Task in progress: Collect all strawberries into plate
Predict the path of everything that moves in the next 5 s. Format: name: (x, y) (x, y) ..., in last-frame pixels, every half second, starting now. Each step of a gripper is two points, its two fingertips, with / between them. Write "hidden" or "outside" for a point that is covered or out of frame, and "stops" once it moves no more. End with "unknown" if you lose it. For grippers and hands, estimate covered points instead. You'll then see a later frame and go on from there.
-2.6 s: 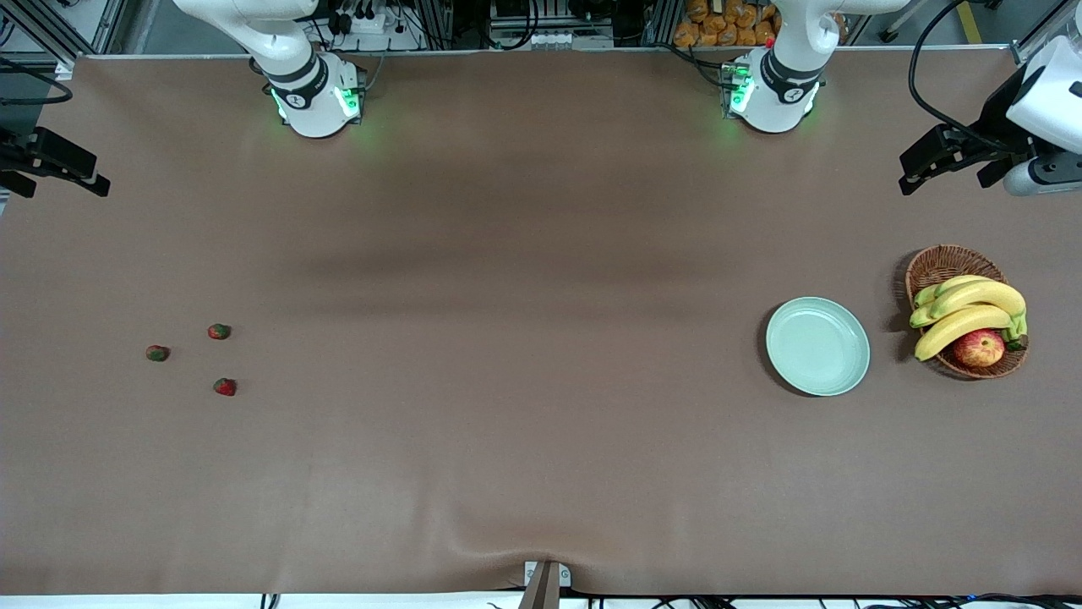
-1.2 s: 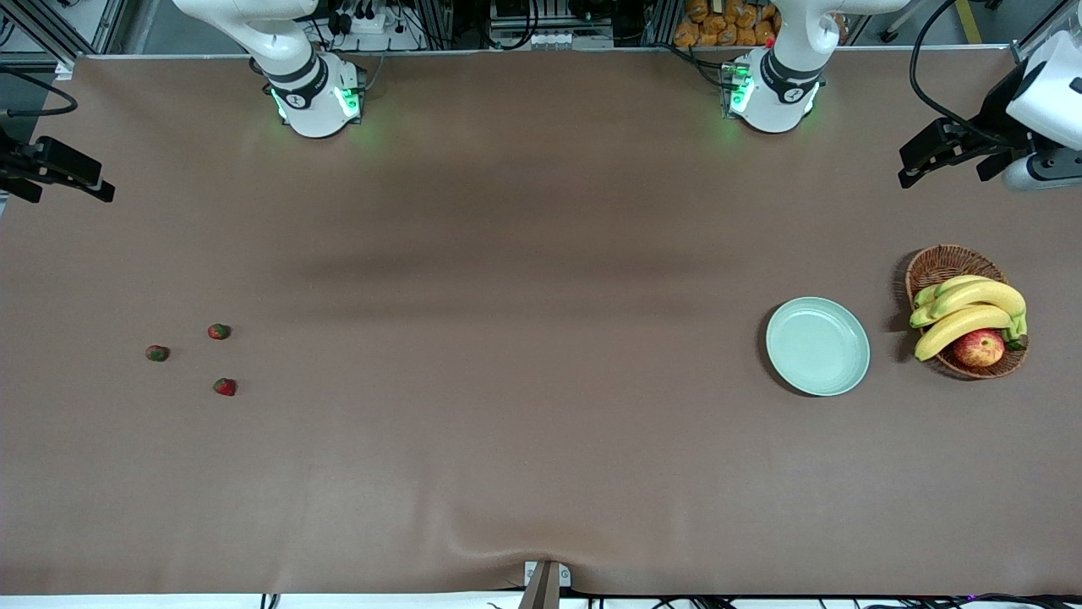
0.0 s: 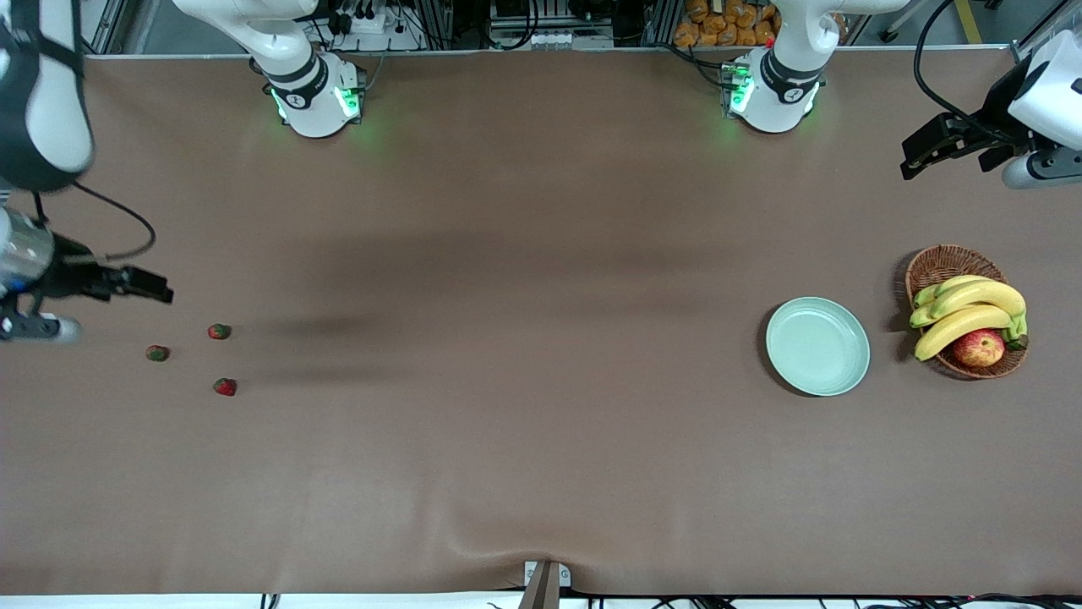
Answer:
robot's left gripper: (906, 175)/(977, 166) (901, 175)/(971, 168) (891, 181)/(960, 174) (875, 193)/(942, 188) (876, 194)/(944, 189) (880, 195)/(948, 189) (886, 205)/(954, 199) (904, 210)/(972, 205) (910, 210)/(979, 206) (906, 211)/(974, 208) (902, 216)/(969, 213)
robot's right gripper: (113, 298)/(170, 300) (138, 366)/(191, 362) (157, 382)/(205, 367) (177, 397)/(220, 374) (193, 398)/(233, 373) (198, 399)/(238, 373) (212, 394)/(232, 380) (235, 403)/(248, 394) (327, 401)/(340, 393) (423, 372)/(438, 365) (507, 339)/(522, 335)

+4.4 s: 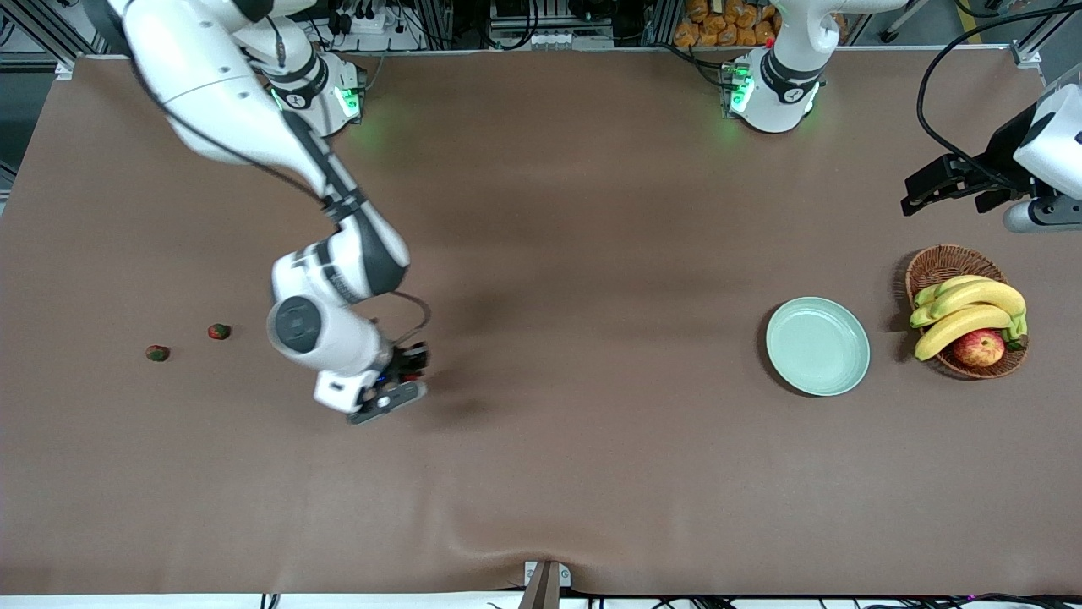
robot's left gripper: (907, 211)/(974, 207) (903, 216)/(970, 212) (899, 218)/(965, 214) (894, 219)/(960, 215) (892, 221)/(957, 217) (886, 224)/(951, 221) (806, 262)/(866, 254) (704, 296)/(758, 277) (631, 323)/(679, 301) (589, 343)/(633, 321) (563, 361)/(601, 337)
robot's right gripper: (405, 378)/(419, 371) (495, 343)/(511, 339) (549, 326)/(563, 322) (579, 323)/(594, 319) (550, 353)/(589, 345) (446, 386)/(492, 383) (296, 389)/(341, 388) (205, 360)/(251, 362) (189, 334)/(232, 340) (190, 327)/(233, 330) (188, 327)/(231, 329)

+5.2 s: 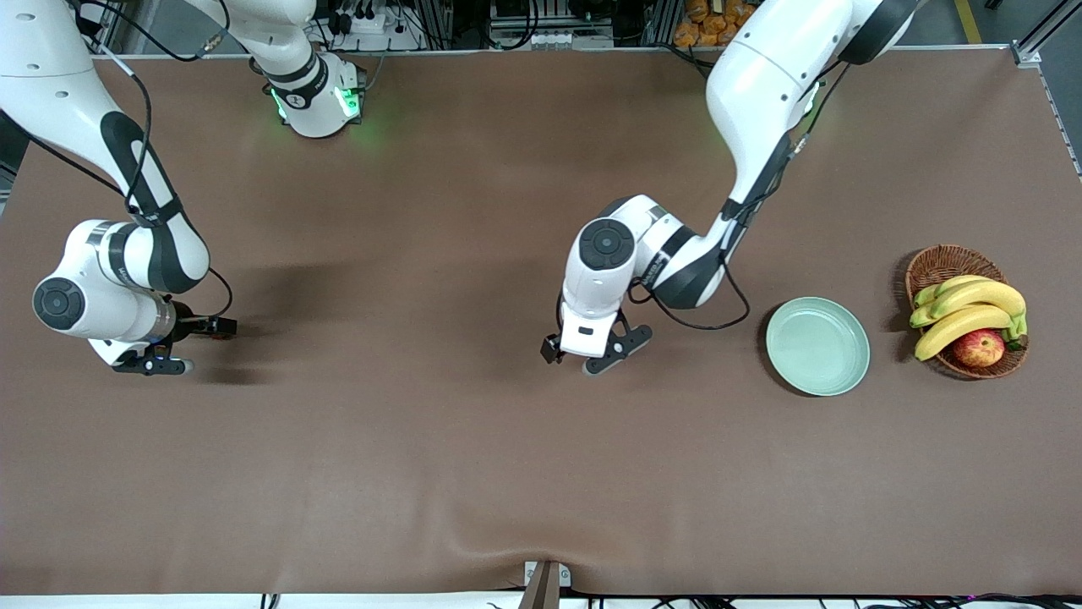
red strawberry: (218, 332) (218, 332) (218, 332) (218, 333) (227, 345) (270, 368) (339, 372) (435, 359) hidden hidden hidden
robot's left gripper: (558, 358)/(595, 334) (564, 351)/(594, 329) (562, 342)/(588, 322) (565, 340)/(585, 324) (570, 339)/(583, 329) (607, 355)/(619, 343) (709, 335)/(723, 322) (786, 318)/(801, 306) (829, 333)/(843, 324) (817, 343)/(833, 334) (807, 361)/(849, 341)
robot's right gripper: (188, 327)/(231, 329) (196, 325)/(227, 327) (200, 327)/(227, 329) (207, 329)/(222, 330) (213, 344)/(229, 344) (258, 368)/(275, 365) (331, 372)/(348, 368) (417, 367)/(433, 362) (512, 347)/(528, 343) (572, 332)/(588, 329) (569, 335)/(603, 330)

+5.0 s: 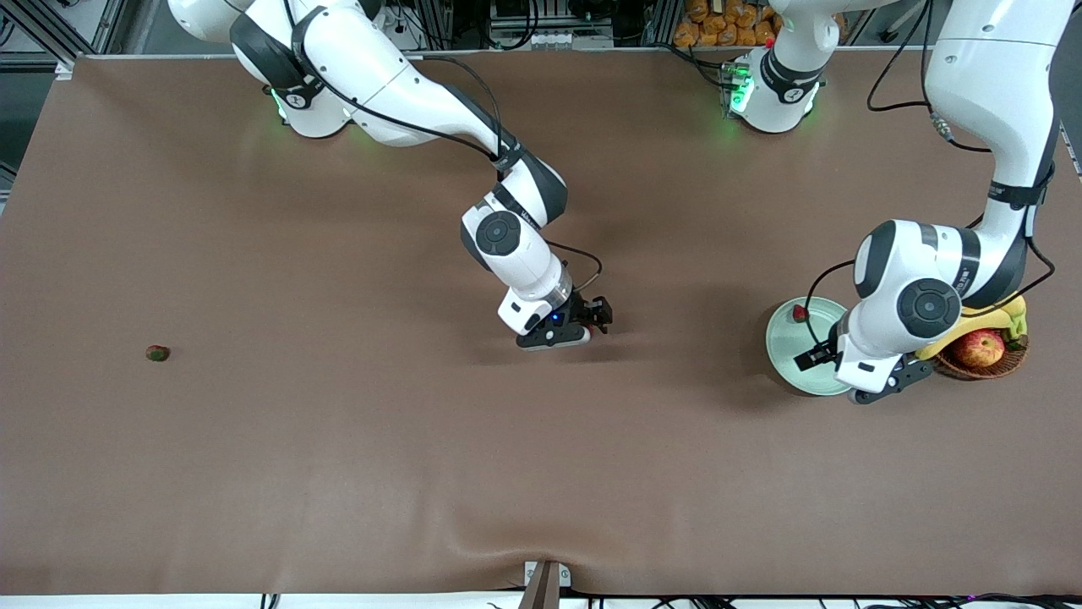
red strawberry: hidden hidden (582, 333) (582, 333) hidden hidden hidden hidden hidden hidden (817, 341)
robot's left gripper: (806, 362)/(848, 341) (729, 368)/(773, 349) (626, 377)/(663, 350) (589, 363)/(615, 328) (585, 361)/(602, 322) (581, 357)/(596, 318) (578, 350)/(589, 323) (592, 364)/(598, 350) (689, 382)/(697, 369) (780, 362)/(792, 352) (812, 354)/(826, 345)
robot's right gripper: (569, 336)/(604, 330) (520, 373)/(563, 368) (432, 399)/(477, 393) (291, 403)/(339, 393) (157, 371)/(204, 365) (109, 361)/(156, 348) (118, 360)/(162, 336) (132, 365)/(170, 336) (133, 365)/(169, 336) (149, 358)/(164, 346) (153, 377)/(166, 366)

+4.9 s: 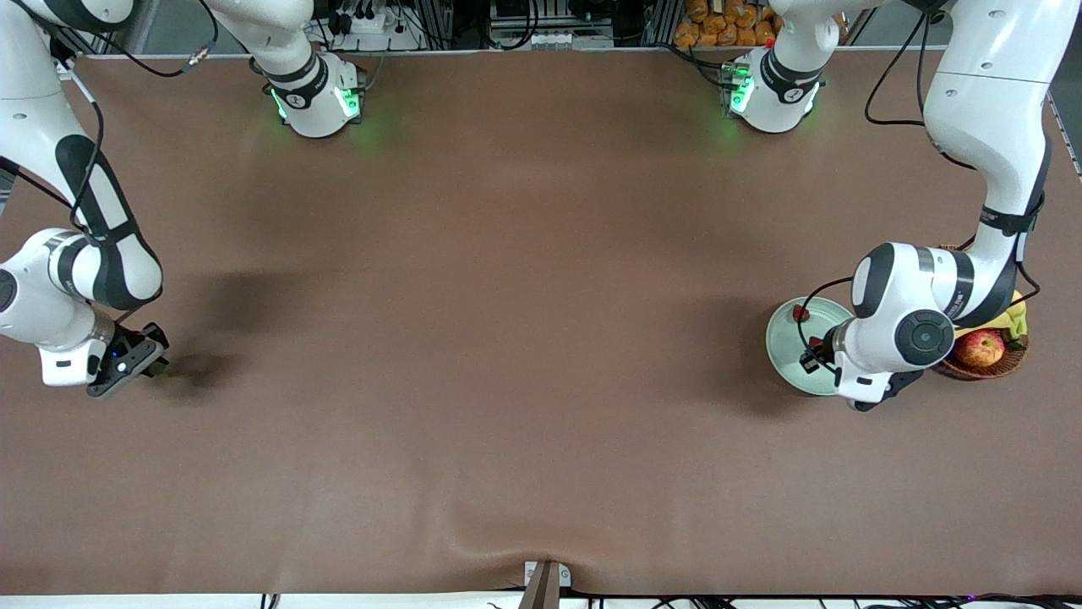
robot's left gripper: (811, 354)/(824, 345) (805, 361)/(841, 338) (777, 366)/(822, 344) (715, 375)/(758, 350) (684, 391)/(726, 368) (674, 390)/(718, 371) (664, 388)/(709, 370) (637, 382)/(682, 368) (582, 376)/(626, 366) (551, 368)/(592, 357) (560, 369)/(590, 360)
robot's right gripper: (149, 372)/(162, 361) (214, 407)/(227, 394) (323, 400)/(337, 390) (421, 376)/(435, 368) (506, 362)/(521, 357) (559, 353)/(574, 348) (553, 360)/(586, 349) (475, 392)/(522, 381) (341, 411)/(394, 396) (200, 391)/(257, 375) (118, 301)/(179, 287)

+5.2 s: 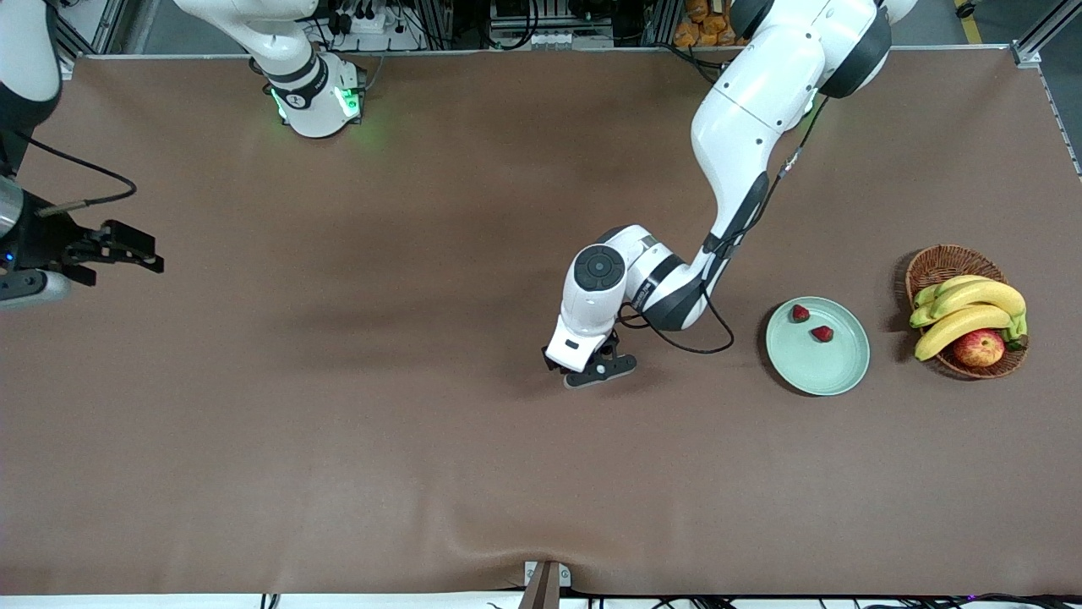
robot's left gripper: (561, 369)/(589, 361) (568, 369)/(582, 365) (599, 395)/(614, 389) (724, 374)/(742, 370) (843, 340)/(860, 338) (832, 345)/(872, 342) (844, 364)/(900, 358) (872, 329)/(939, 321) (910, 256)/(986, 246) (936, 212)/(1008, 202) (929, 190)/(1002, 181)
robot's right gripper: (98, 279)/(161, 267) (75, 229)/(138, 226) (58, 212)/(125, 210) (52, 204)/(118, 203) (63, 206)/(131, 203) (76, 207)/(145, 202) stops

